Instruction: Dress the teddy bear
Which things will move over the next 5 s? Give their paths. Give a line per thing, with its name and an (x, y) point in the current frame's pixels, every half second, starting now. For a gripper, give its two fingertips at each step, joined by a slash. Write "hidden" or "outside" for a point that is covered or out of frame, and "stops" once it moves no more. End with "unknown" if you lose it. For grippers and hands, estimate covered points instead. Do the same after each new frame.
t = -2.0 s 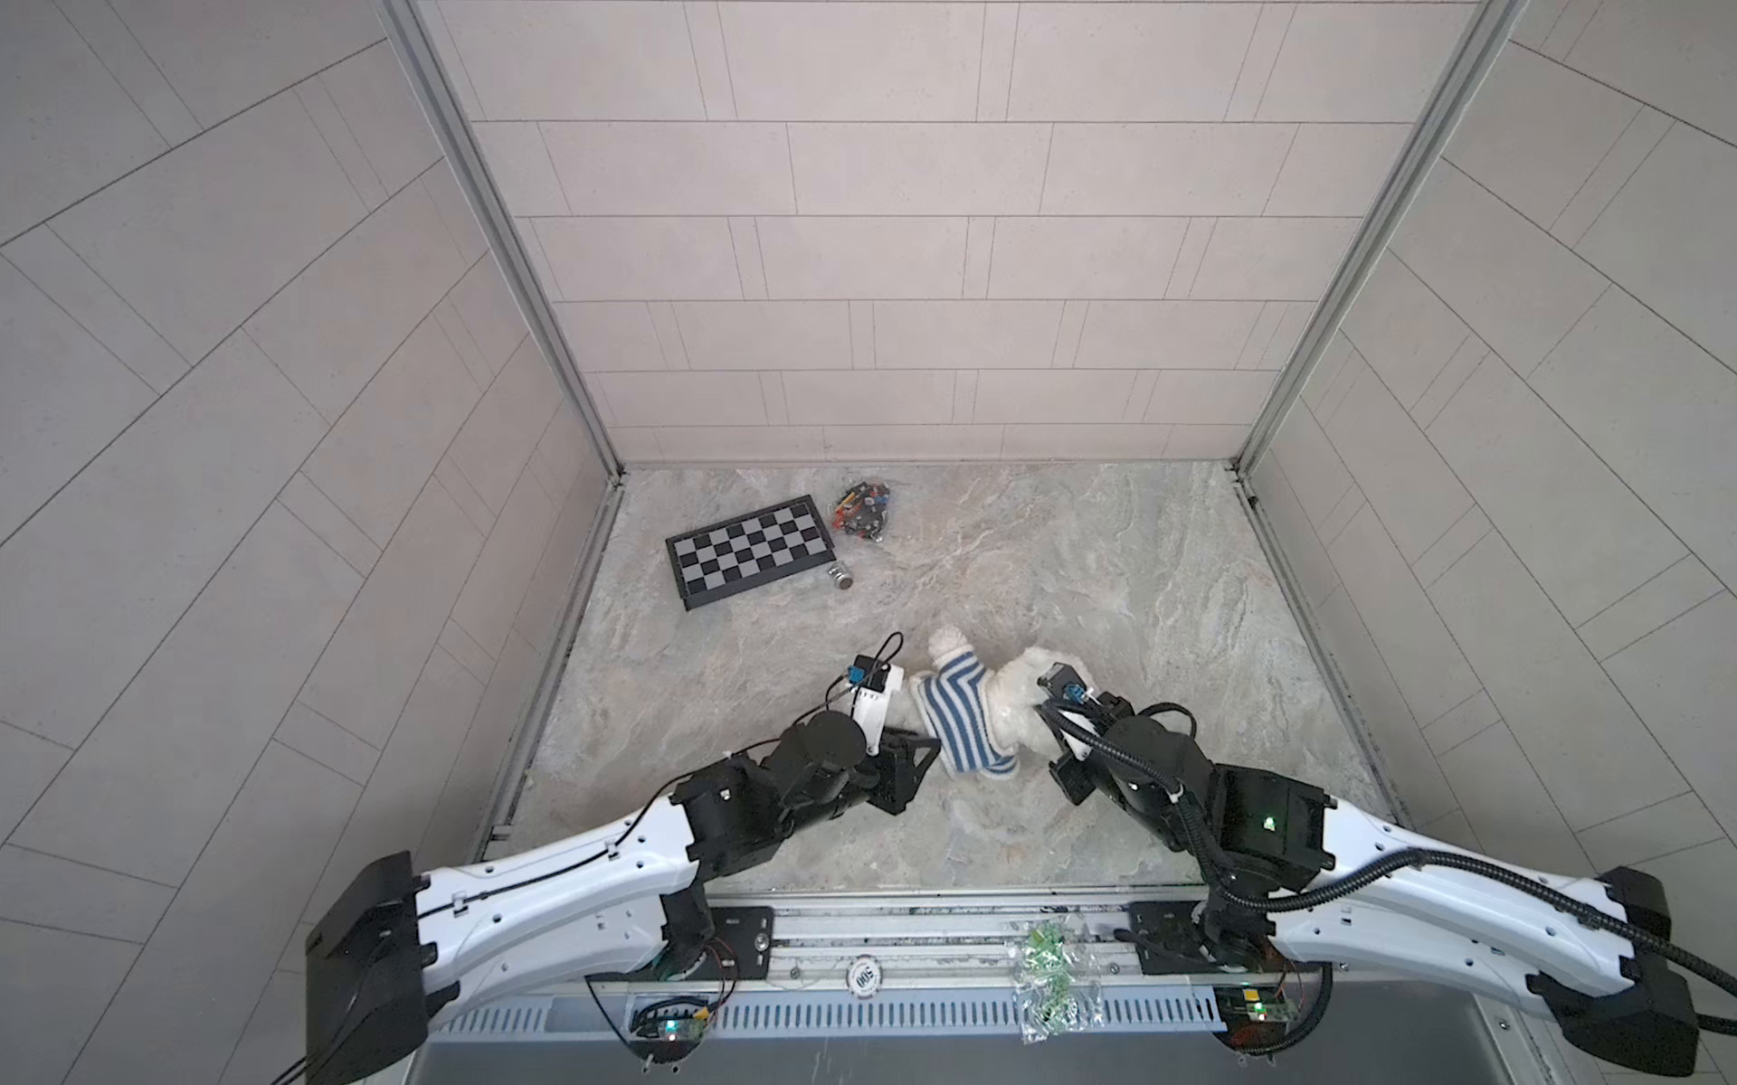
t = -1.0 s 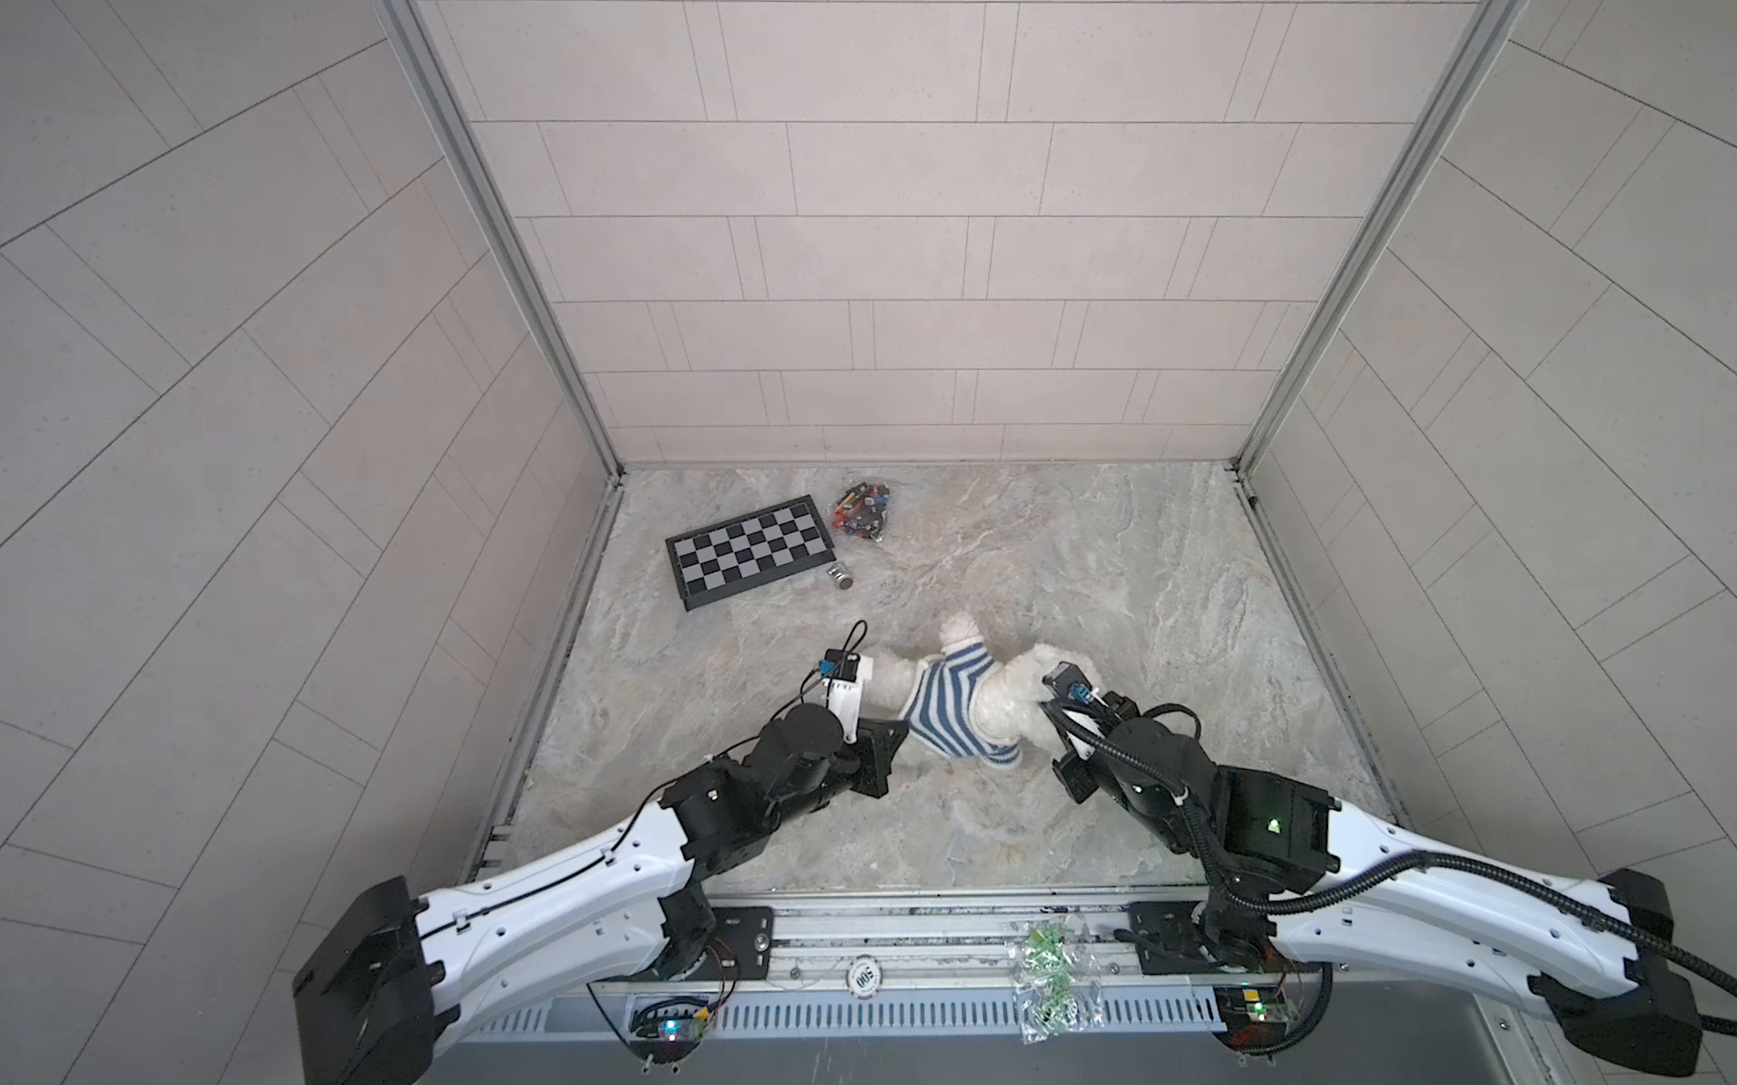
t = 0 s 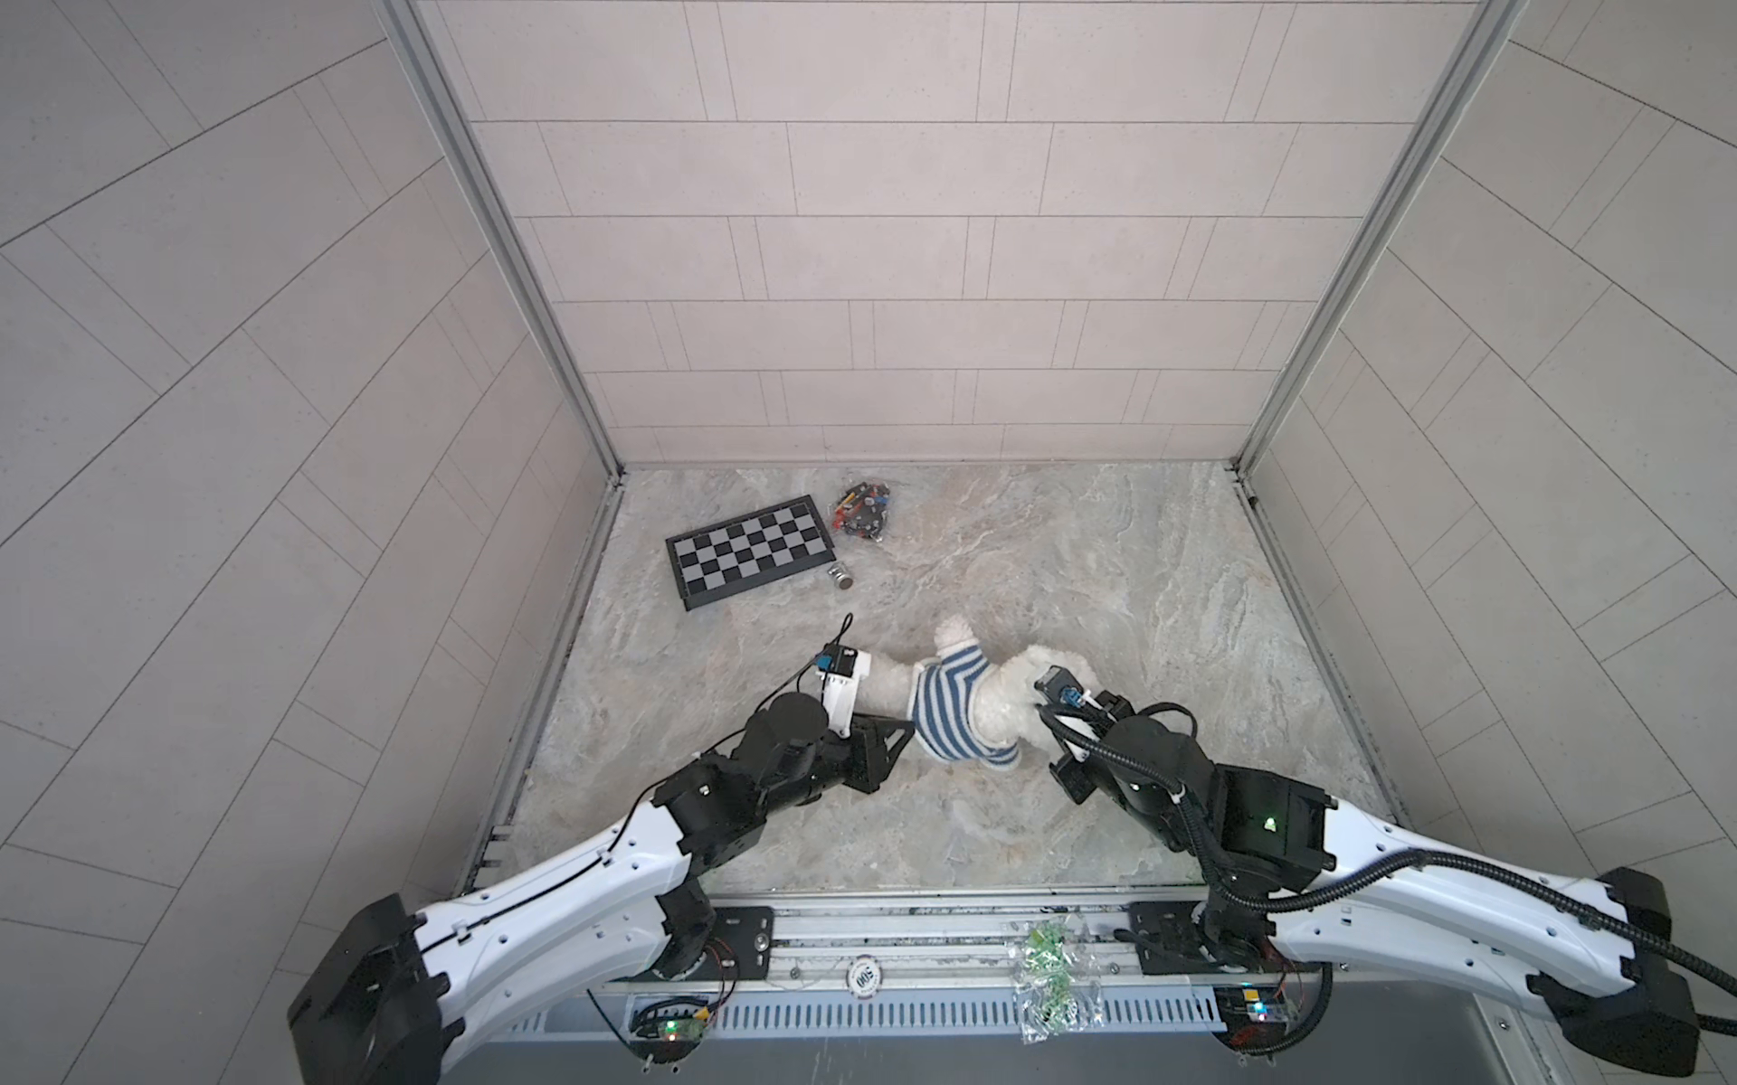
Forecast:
white teddy bear: (974, 700) (973, 702) (977, 705) (980, 704) (980, 700) (991, 694) (991, 689) (984, 680) (986, 674) stops
blue and white striped sweater: (958, 708) (954, 716) (955, 718) (960, 715) (966, 711) (969, 703) (972, 697) (960, 686) (964, 682) stops
left gripper: (917, 730)/(915, 722) (916, 703)/(913, 696) (912, 687)/(909, 682) (908, 689)/(906, 682) (917, 708)/(917, 697) (953, 741)/(947, 730) (955, 727)/(950, 719) (919, 716)/(916, 708) (934, 728)/(927, 717) (958, 741)/(942, 732) (963, 730)/(949, 723)
right gripper: (1037, 713)/(1061, 692) (1033, 712)/(1057, 692) (1037, 712)/(1061, 691) (1045, 709)/(1069, 687) (1045, 705)/(1069, 684) (1045, 703)/(1072, 681) (1050, 700)/(1077, 678) (1048, 698)/(1077, 678) (1048, 687)/(1077, 668) (1048, 675)/(1081, 656) (1050, 673)/(1082, 654)

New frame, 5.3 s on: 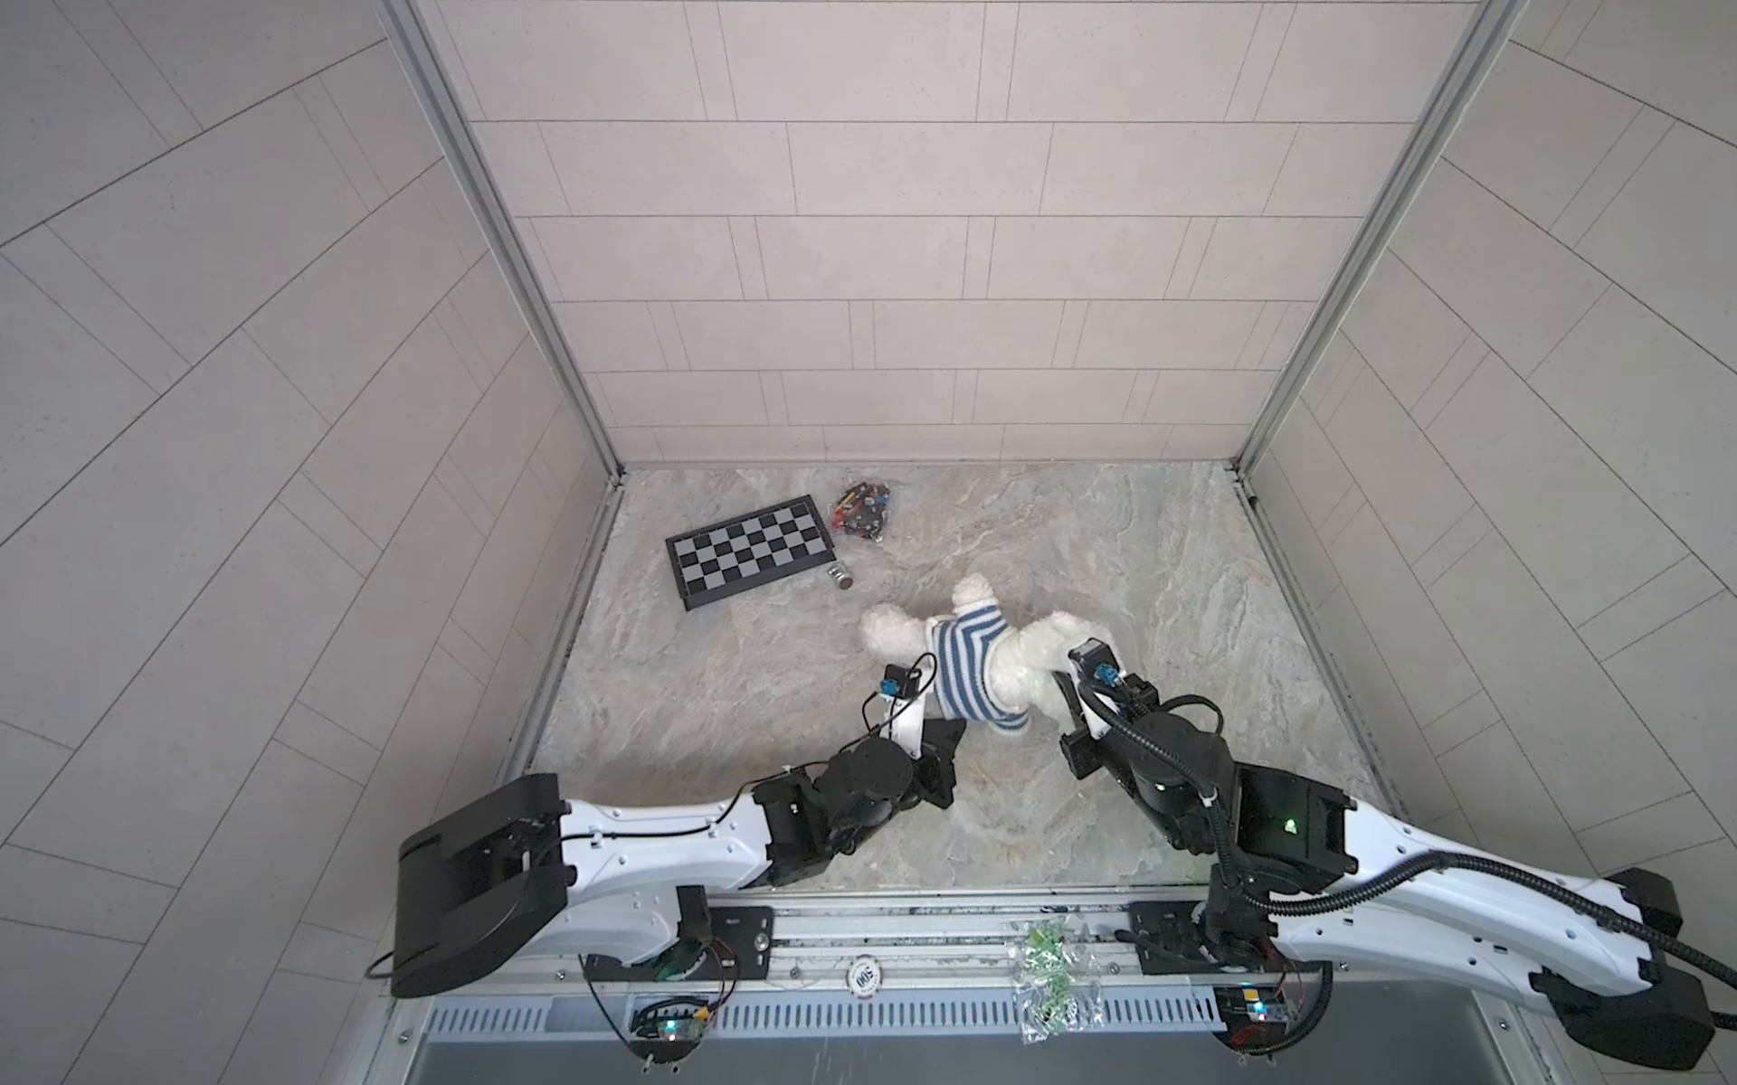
white teddy bear: (985, 662) (982, 656) (980, 657) (981, 661) (980, 664) (978, 667) (981, 682) (962, 717) (925, 752) stops
blue and white striped sweater: (974, 670) (968, 662) (964, 665) (971, 669) (975, 673) (974, 674) (974, 686) (955, 717) (931, 745) (938, 755) (939, 757)
left gripper: (966, 724)/(953, 719) (933, 717)/(927, 711) (926, 721)/(921, 713) (952, 769)/(933, 752) (987, 782)/(960, 766) (1003, 749)/(984, 744) (999, 747)/(986, 739) (983, 751)/(972, 741) (960, 762)/(956, 754) stops
right gripper: (1050, 673)/(1083, 654) (1056, 675)/(1092, 656) (1052, 677)/(1090, 656) (1050, 671)/(1085, 650) (1048, 668)/(1082, 648) (1046, 670)/(1081, 651) (1048, 665)/(1081, 650) (1037, 672)/(1069, 652) (1003, 713)/(1035, 674) (977, 791)/(1003, 750) (976, 794)/(990, 757)

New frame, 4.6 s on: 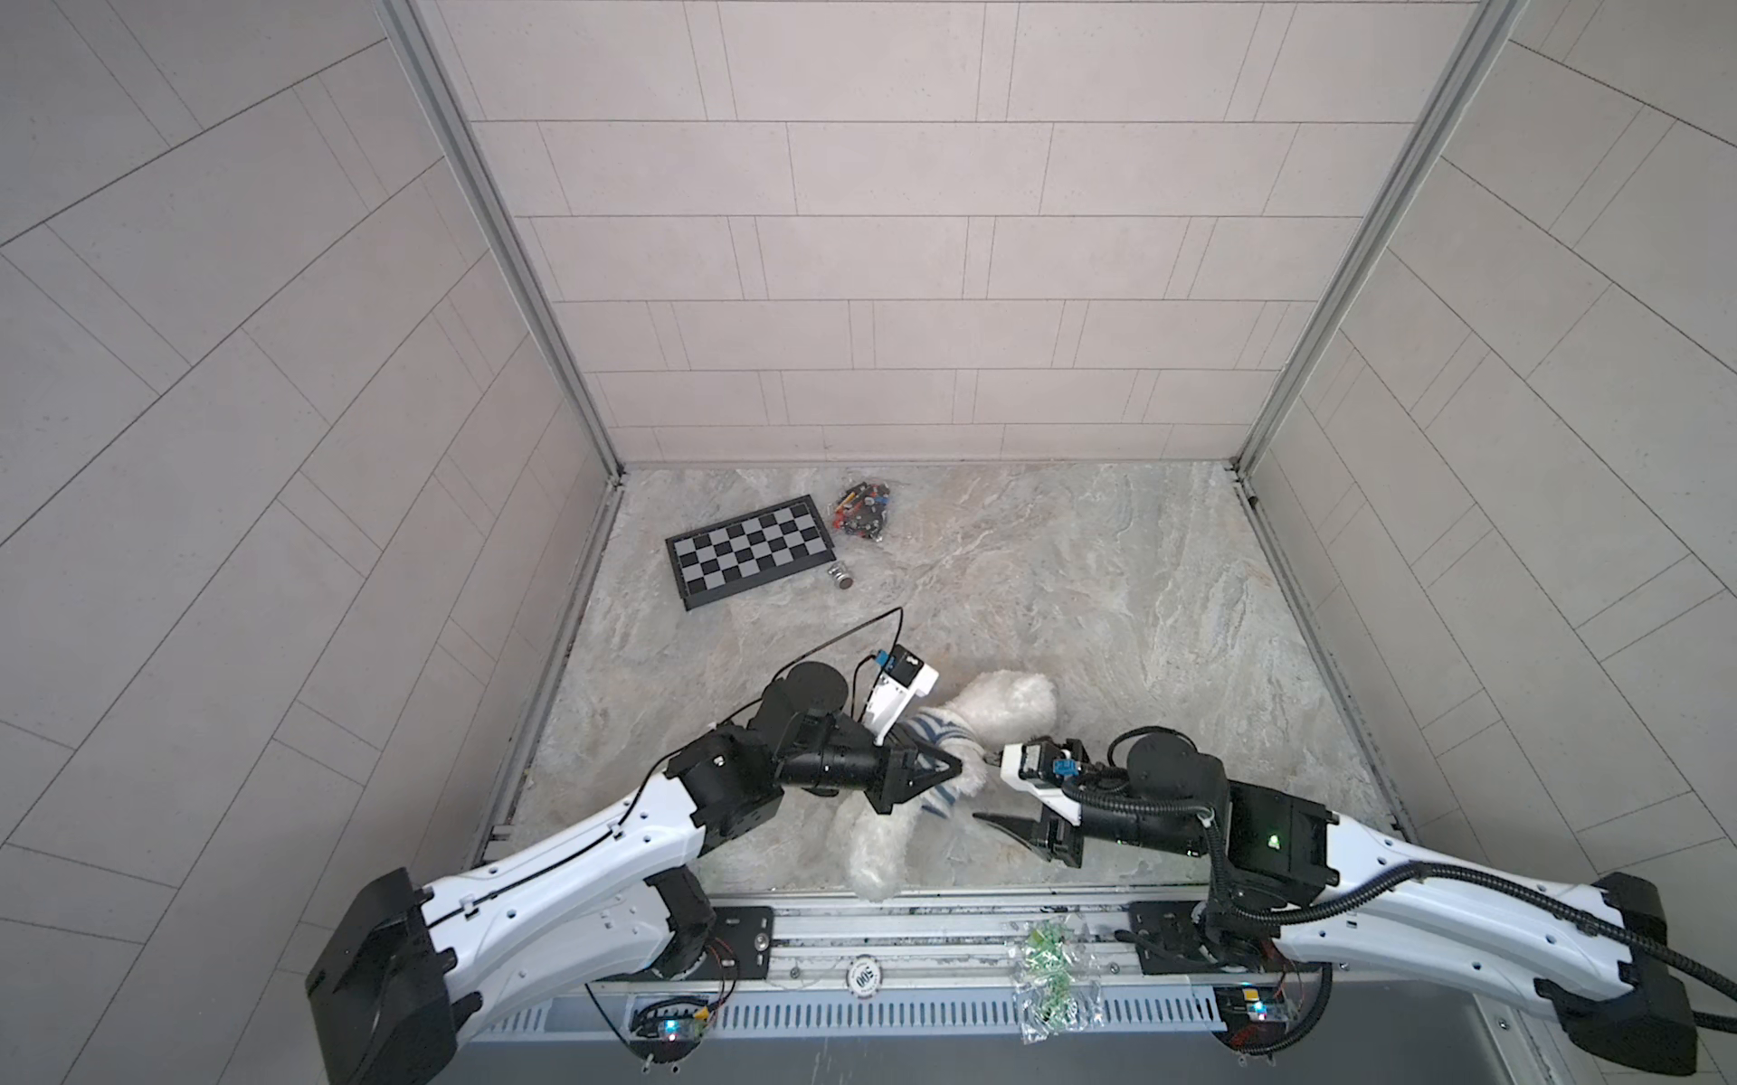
white teddy bear: (936, 757) (936, 757) (942, 736) (948, 716) (949, 705) (947, 700) stops
blue and white striped sweater: (939, 757) (939, 757) (941, 735) (944, 714) (938, 702) stops
left gripper: (964, 770)/(961, 762) (969, 765)/(966, 757) (953, 748)/(949, 739) (937, 731)/(932, 721) (916, 712)/(911, 702) (890, 692)/(887, 684) (900, 698)/(896, 687) (908, 703)/(903, 689) stops
right gripper: (972, 814)/(996, 773) (977, 787)/(988, 751) (971, 752)/(982, 725) (966, 717)/(977, 699) (967, 702)/(979, 687) (972, 700)/(988, 684) (978, 703)/(1002, 682) (1008, 704)/(1036, 682) (1029, 696)/(1056, 679) (1004, 692)/(1029, 676) (1001, 679)/(1023, 665)

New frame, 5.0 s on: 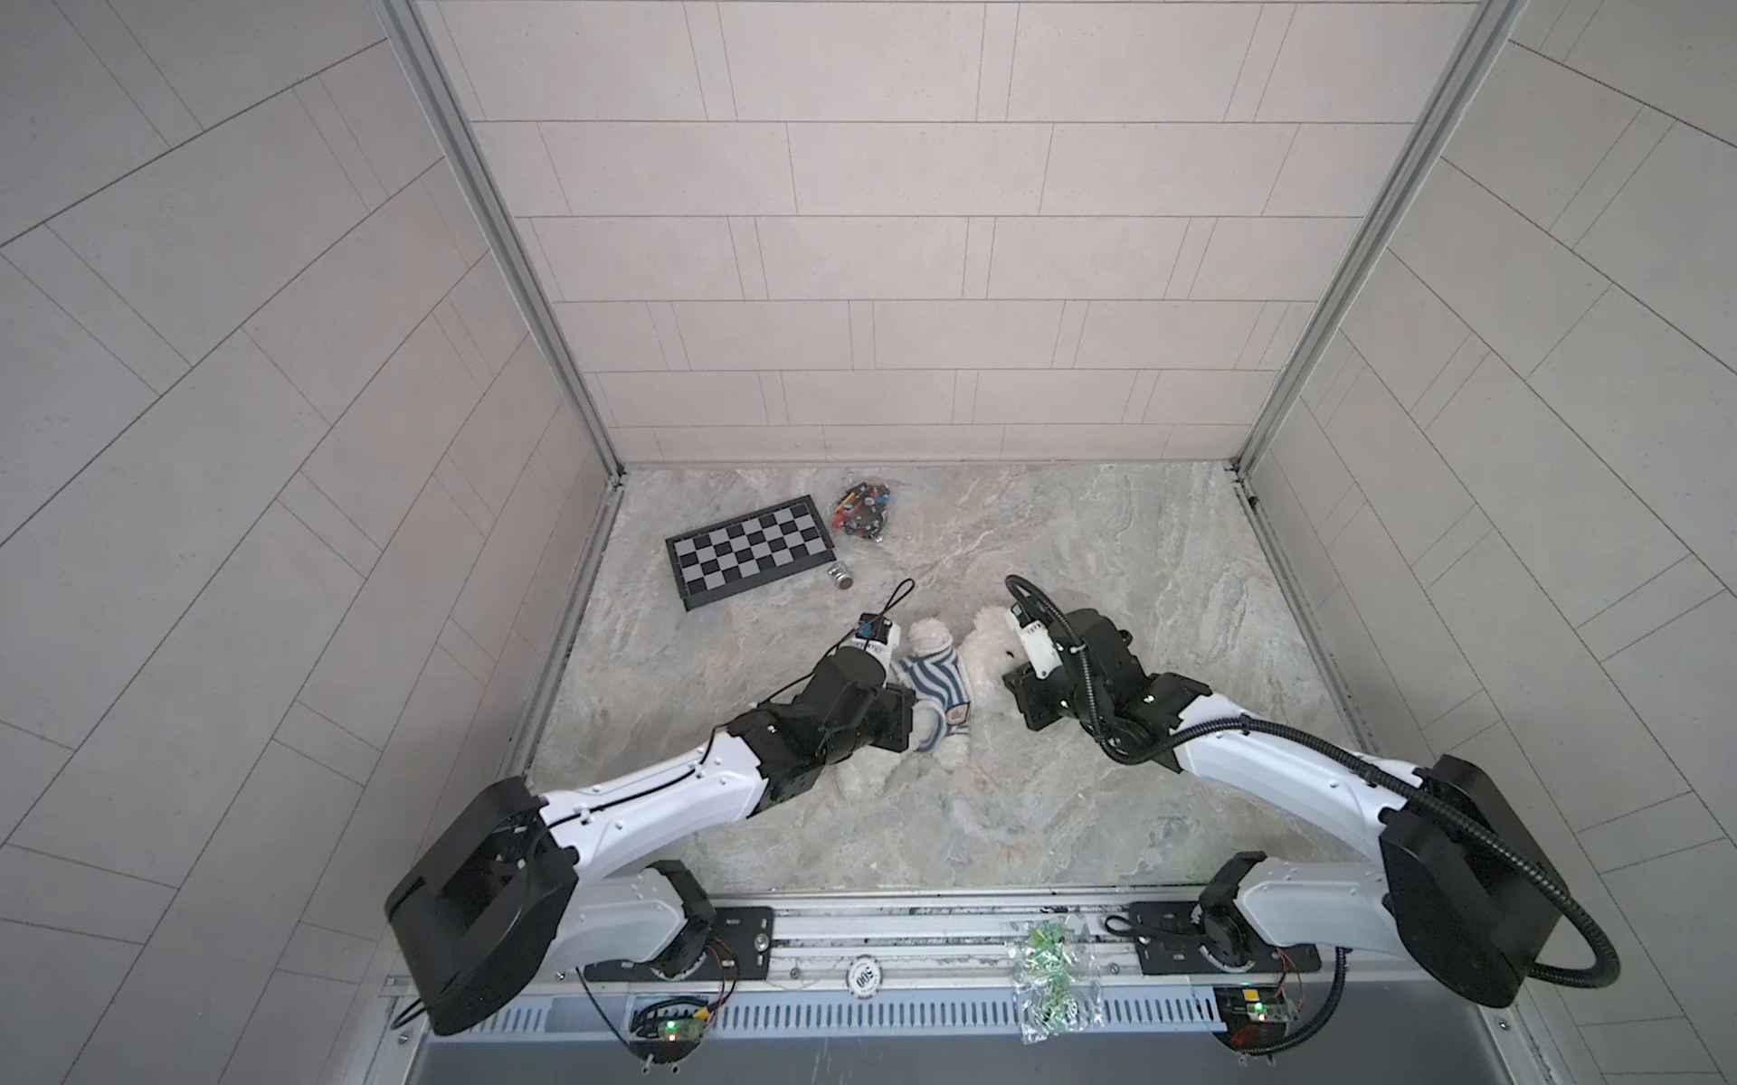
left gripper: (917, 705)/(912, 692) (930, 711)/(924, 702) (937, 716)/(932, 708) (928, 717)/(924, 709) (920, 718)/(917, 710) (928, 733)/(924, 723) (930, 739)/(925, 728) (919, 741)/(913, 731) (910, 745)/(904, 737) (913, 747)/(908, 739) (926, 730)/(921, 722)
right gripper: (1002, 678)/(1023, 665) (1006, 686)/(1025, 673) (1003, 698)/(1025, 684) (1009, 701)/(1031, 686) stops

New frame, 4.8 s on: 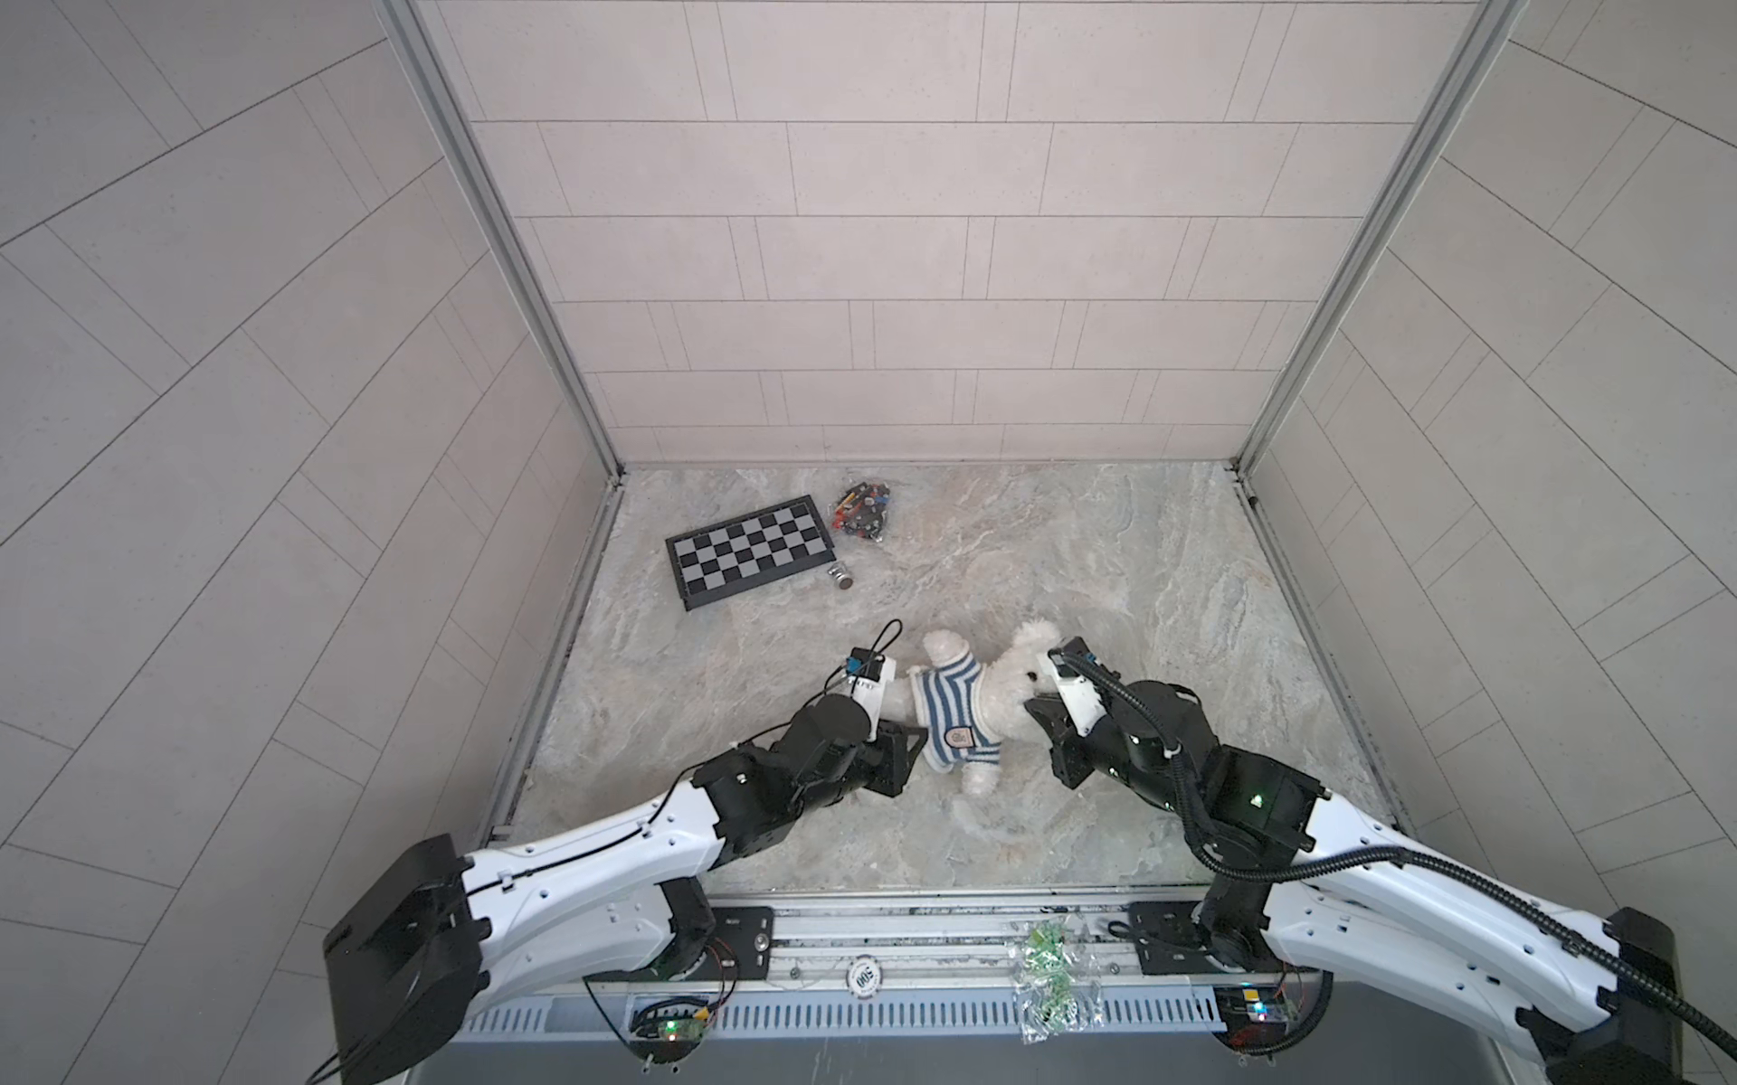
white teddy bear: (966, 713) (953, 734) (940, 755) (941, 746) (943, 734) (946, 737) (944, 773) (941, 801) (936, 803) (934, 785) (932, 766)
blue and white striped sweater: (953, 713) (947, 734) (942, 755) (945, 747) (947, 736) (952, 743) (954, 778) (955, 804) (955, 806) (949, 786) (943, 767)
left gripper: (928, 735)/(923, 727) (920, 719)/(916, 711) (912, 704)/(910, 695) (926, 698)/(923, 690) (942, 693)/(937, 685) (955, 707)/(950, 699) (955, 733)/(950, 725) (956, 748)/(950, 740) (957, 744)/(952, 736) (950, 731)/(945, 722) (944, 717)/(938, 709)
right gripper: (1023, 705)/(1045, 689) (1015, 717)/(1036, 697) (1007, 729)/(1026, 705) (1007, 709)/(1027, 688) (1007, 687)/(1028, 670) (1003, 673)/(1027, 657) (986, 712)/(1006, 697) (971, 747)/(987, 733) (970, 753)/(987, 736) (980, 741)/(1000, 724) (990, 729)/(1012, 711)

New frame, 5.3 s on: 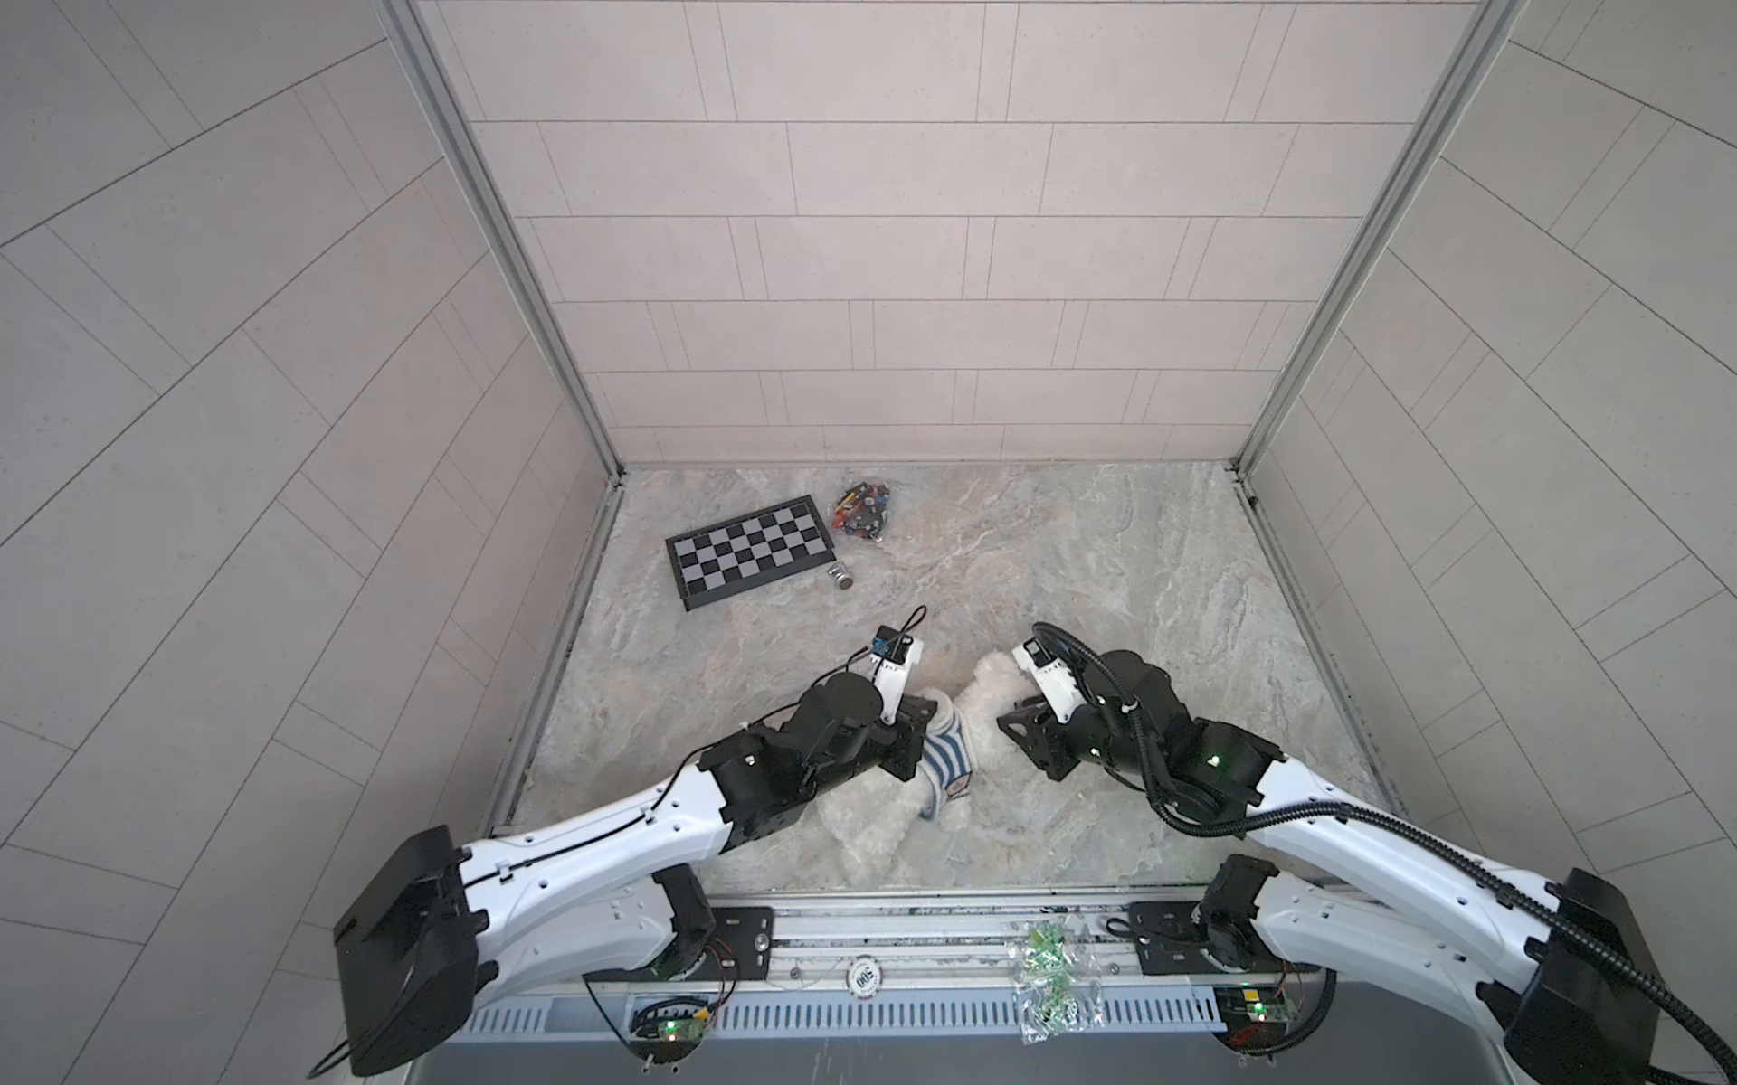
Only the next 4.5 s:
left gripper: (939, 708)/(934, 700) (945, 708)/(940, 700) (948, 707)/(943, 699) (942, 705)/(936, 697) (917, 711)/(912, 703) (915, 692)/(909, 684) stops
right gripper: (996, 722)/(1020, 703) (976, 725)/(994, 710) (960, 726)/(973, 715) (955, 722)/(969, 711) (953, 711)/(969, 700) (969, 697)/(991, 681) (961, 738)/(982, 711) (922, 751)/(940, 726) (921, 746)/(936, 728) (935, 769)/(945, 755)

